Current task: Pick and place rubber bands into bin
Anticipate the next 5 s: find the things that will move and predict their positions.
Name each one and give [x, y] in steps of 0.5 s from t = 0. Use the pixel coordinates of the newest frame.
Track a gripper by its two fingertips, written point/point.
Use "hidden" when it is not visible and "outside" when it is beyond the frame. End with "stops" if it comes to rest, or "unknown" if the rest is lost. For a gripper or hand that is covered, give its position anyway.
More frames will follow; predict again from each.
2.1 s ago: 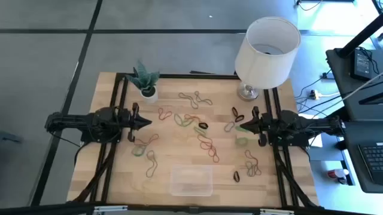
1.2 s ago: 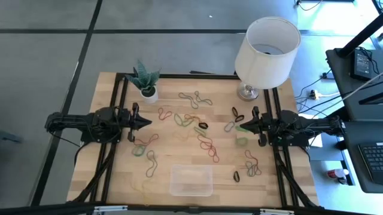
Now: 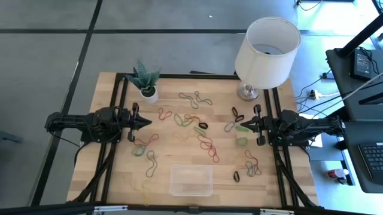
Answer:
black rubber band: [203, 125] [203, 125] [203, 125] [203, 125] [203, 125] [203, 125] hidden hidden hidden hidden [196, 124]
robot's right gripper: [240, 125]/[240, 125] [240, 125]/[240, 125] [240, 121]/[240, 120] [238, 119]/[238, 119] [222, 119]/[222, 119] [203, 125]/[204, 124] [203, 127]/[206, 124] [204, 123]/[206, 120] [209, 129]/[210, 128] [213, 123]/[213, 123] [205, 129]/[205, 129]

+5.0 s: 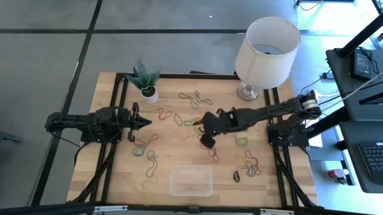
black rubber band: [196, 124] hidden hidden hidden hidden hidden hidden [192, 180] stops
robot's right gripper: [204, 130]/[204, 130] [197, 157]/[197, 157] [184, 175]/[184, 175] [192, 180]/[193, 179] [191, 182]/[194, 177] [193, 172]/[193, 169] [209, 162]/[209, 161] [231, 149]/[231, 148] [232, 148]/[232, 147] [230, 142]/[231, 142] [230, 140]/[230, 140]

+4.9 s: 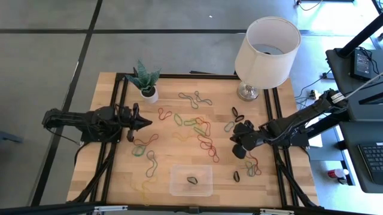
robot's left gripper: [153, 123]/[153, 123] [161, 127]/[161, 127] [156, 130]/[157, 133] [153, 132]/[155, 136] [154, 138]/[154, 139] [157, 137]/[157, 137] [153, 139]/[154, 140] [152, 141]/[153, 142] [164, 141]/[164, 141] [183, 147]/[183, 147] [201, 169]/[201, 169]

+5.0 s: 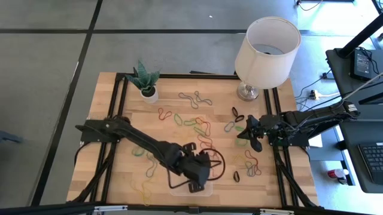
robot's left gripper: [201, 169]/[201, 169] [189, 181]/[189, 181] [189, 180]/[189, 182] [191, 175]/[193, 181] [198, 167]/[198, 167] [184, 151]/[184, 151] [163, 138]/[163, 138] [154, 134]/[154, 134] [153, 133]/[153, 133] [151, 138]/[151, 138] [151, 138]/[151, 138]
robot's right gripper: [237, 138]/[237, 137] [238, 139]/[238, 139] [238, 140]/[238, 140] [238, 141]/[238, 140] [237, 140]/[237, 140] [228, 134]/[228, 133] [223, 131]/[224, 130] [223, 133]/[226, 131] [225, 133]/[228, 131] [226, 136]/[226, 136] [214, 145]/[214, 145]

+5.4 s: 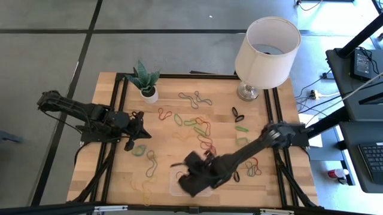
robot's left gripper: [151, 138]/[151, 138] [151, 138]/[151, 138] [151, 138]/[151, 138] [151, 138]/[151, 138] [152, 138]/[152, 138] [156, 135]/[156, 135] [163, 137]/[163, 137] [164, 129]/[164, 129] [165, 122]/[166, 125] [165, 117]/[166, 121] [164, 123]/[164, 124]
robot's right gripper: [188, 169]/[188, 169] [193, 188]/[193, 188] [192, 187]/[195, 185] [189, 181]/[193, 178] [207, 162]/[207, 162] [222, 150]/[222, 150] [233, 146]/[233, 145] [229, 144]/[229, 143] [225, 144]/[226, 143] [224, 142]/[225, 141] [221, 138]/[222, 137]

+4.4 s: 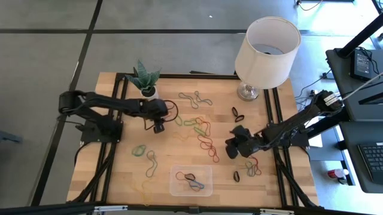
red rubber band: [165, 114] [165, 114] hidden [181, 156] hidden hidden hidden hidden hidden [185, 177] [185, 177]
robot's left gripper: [165, 117]/[166, 121] [164, 122]/[164, 123] [164, 128]/[164, 129] [180, 150]/[180, 150] [196, 172]/[196, 172] [194, 181]/[194, 182] [192, 181]/[192, 184] [190, 170]/[191, 177] [183, 159]/[183, 159] [170, 156]/[170, 156] [156, 144]/[156, 144]
robot's right gripper: [225, 142]/[226, 142] [222, 138]/[222, 138] [221, 139]/[222, 138] [227, 155]/[227, 154] [232, 162]/[232, 161] [232, 162]/[232, 161] [232, 162]/[233, 161] [233, 162]/[233, 161] [233, 161]/[233, 161] [242, 155]/[242, 154] [240, 159]/[240, 154]

